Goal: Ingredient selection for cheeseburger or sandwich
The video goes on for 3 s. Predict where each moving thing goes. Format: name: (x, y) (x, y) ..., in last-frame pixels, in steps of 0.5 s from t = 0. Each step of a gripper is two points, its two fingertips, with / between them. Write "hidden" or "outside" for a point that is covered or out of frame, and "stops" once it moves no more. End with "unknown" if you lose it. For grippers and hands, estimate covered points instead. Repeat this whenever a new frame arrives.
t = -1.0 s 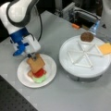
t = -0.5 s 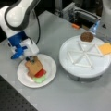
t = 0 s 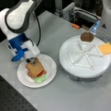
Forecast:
slice of toy bread: (35, 68) (37, 72) (41, 79) stops
gripper: (33, 65)/(34, 65) (33, 66)/(35, 66) (30, 66)/(36, 65) (28, 64)/(36, 63) (28, 58)/(35, 57) (35, 48)/(43, 49) (48, 34)/(58, 39)

